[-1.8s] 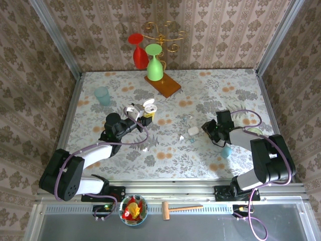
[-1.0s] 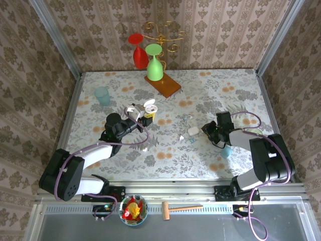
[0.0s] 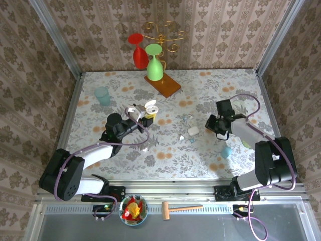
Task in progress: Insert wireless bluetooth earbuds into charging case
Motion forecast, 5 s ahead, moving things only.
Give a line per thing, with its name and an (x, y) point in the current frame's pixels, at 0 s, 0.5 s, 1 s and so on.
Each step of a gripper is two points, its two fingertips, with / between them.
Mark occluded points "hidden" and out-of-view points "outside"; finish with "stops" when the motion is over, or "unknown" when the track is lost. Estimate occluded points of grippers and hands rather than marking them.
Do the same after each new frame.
round white charging case: (151, 107) (152, 108) (153, 108) (153, 108) (153, 108) (154, 107) (154, 107) (153, 107) (151, 106) (147, 105) (143, 103)
white earbud: hidden (200, 140) (198, 140) hidden hidden hidden (193, 146) (192, 149) (192, 150) (191, 151) (191, 153)
left gripper: (148, 108)/(156, 113) (149, 108)/(157, 114) (150, 108)/(157, 114) (150, 108)/(158, 114) (150, 108)/(158, 114) (151, 107)/(158, 113) (151, 107)/(159, 113) (150, 107)/(158, 113) (148, 106)/(155, 112) (144, 106)/(152, 111) (140, 106)/(148, 110)
right gripper: (206, 128)/(208, 130) (199, 140)/(202, 142) (197, 139)/(199, 141) (199, 138)/(200, 141) (197, 139)/(198, 141) (194, 140)/(196, 142) (191, 142)/(193, 145) (191, 146)/(193, 148) (190, 147)/(193, 150) (189, 149)/(192, 152) (188, 151)/(192, 153)

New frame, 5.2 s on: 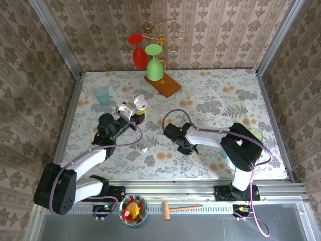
round white charging case: (141, 103) (141, 103) (147, 108) (157, 117) (162, 123) (162, 123) (162, 123) (157, 117) (142, 103) (128, 96) (123, 96)
white earbud: (191, 153) hidden (191, 136) (183, 130) (171, 127) (168, 126) (166, 126) (159, 119) (144, 105) (130, 98) (126, 97)
left gripper: (138, 105)/(146, 109) (138, 105)/(146, 109) (144, 109)/(152, 114) (155, 118)/(161, 124) (160, 121)/(165, 130) (160, 121)/(165, 130) (160, 121)/(165, 130) (154, 115)/(160, 123) (138, 104)/(147, 109) (125, 99)/(134, 101) (120, 99)/(130, 101)
right gripper: (188, 152)/(192, 154) (188, 149)/(191, 151) (191, 133)/(192, 136) (182, 128)/(183, 131) (170, 124)/(170, 127) (169, 124)/(169, 127) (167, 124)/(168, 127) (168, 131)/(169, 134) (161, 147)/(164, 150) (145, 153)/(150, 155) (144, 151)/(148, 153)

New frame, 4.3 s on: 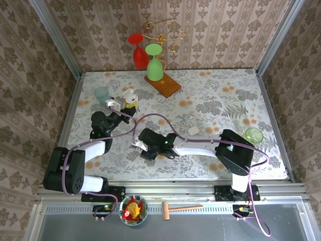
round white charging case: (130, 97) (123, 95) (123, 96) (123, 96) (123, 96) (124, 96) (136, 101) (151, 110) (156, 111) stops
white earbud: (132, 98) (126, 97) (126, 97) (126, 97) (126, 97) (127, 98) (139, 103) (153, 112) hidden hidden hidden
left gripper: (127, 99)/(136, 102) (120, 98)/(130, 100) (120, 99)/(130, 101) (120, 99)/(130, 101) (120, 99)/(130, 101) (122, 99)/(131, 102) (133, 101)/(142, 106) (147, 108)/(155, 116) (153, 109)/(160, 120) stops
right gripper: (146, 154)/(150, 157) (144, 152)/(149, 154) (142, 150)/(146, 152) (142, 151)/(145, 153) (144, 150)/(147, 152) (166, 141)/(169, 143) (172, 138)/(175, 140) (155, 115)/(156, 118) (153, 111)/(154, 115) stops

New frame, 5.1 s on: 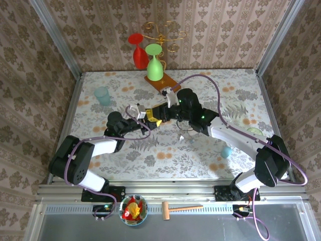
round white charging case: (158, 112) (158, 111) (157, 110) (157, 109) (157, 110) (158, 111) (157, 111) (157, 109) (169, 108) (177, 106) (177, 108)
left gripper: (155, 109)/(162, 120) (155, 109)/(162, 119) (154, 108)/(161, 118) (153, 107)/(161, 118) (153, 107)/(161, 117) (154, 107)/(161, 117) (154, 106)/(161, 117) (154, 105)/(162, 114) (152, 102)/(163, 118) (152, 110)/(165, 129) (153, 111)/(165, 130)
right gripper: (153, 110)/(154, 114) (153, 109)/(154, 113) (152, 108)/(153, 111) (153, 107)/(154, 112) (155, 105)/(155, 110) (157, 104)/(157, 110) (157, 107)/(159, 113) (157, 105)/(162, 112) (167, 103)/(172, 110) (175, 103)/(179, 109) (177, 102)/(179, 109)

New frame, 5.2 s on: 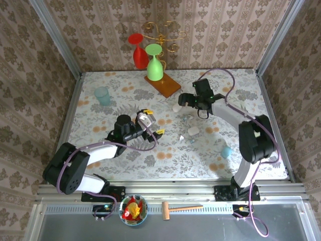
rectangular white charging case: (193, 131) (193, 131) (193, 131) hidden hidden (161, 130) (162, 128) (162, 107) (164, 97) stops
left gripper: (152, 112)/(165, 131) (152, 111)/(165, 130) (152, 112)/(165, 131) (140, 106)/(153, 117) (150, 116)/(157, 124) (159, 126)/(161, 132) (161, 125)/(162, 130) (160, 104)/(164, 109) (160, 97)/(166, 100) (160, 93)/(166, 96) (159, 95)/(165, 99)
right gripper: (180, 99)/(181, 106) (185, 131)/(197, 127) (188, 133)/(199, 130) (180, 134)/(187, 135) (171, 130)/(173, 136) (163, 126)/(160, 137) (166, 123)/(160, 140) (183, 100)/(174, 108) (173, 96)/(169, 100) (170, 93)/(168, 96) (171, 95)/(168, 98)

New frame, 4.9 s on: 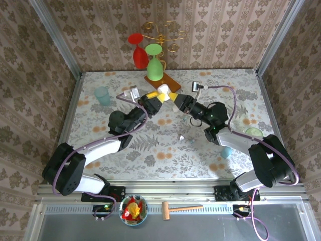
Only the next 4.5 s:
rectangular white charging case: (164, 92) (164, 108) (165, 121) (165, 122) (165, 122) (165, 122) (165, 121) (160, 117) (158, 115) (158, 115)
left gripper: (159, 92)/(165, 95) (161, 104)/(167, 114) (163, 115)/(169, 129) (163, 116)/(169, 128) (163, 116)/(169, 128) (164, 117)/(169, 126) (163, 118)/(168, 127) (158, 115)/(164, 123) (156, 113)/(162, 120) (156, 113)/(162, 120)
right gripper: (171, 92)/(169, 95) (171, 105)/(168, 109) (171, 116)/(168, 122) (171, 117)/(169, 123) (171, 116)/(169, 122) (172, 114)/(168, 122) (177, 105)/(170, 115) (180, 104)/(177, 114) (179, 118)/(179, 125) (178, 129)/(180, 134)

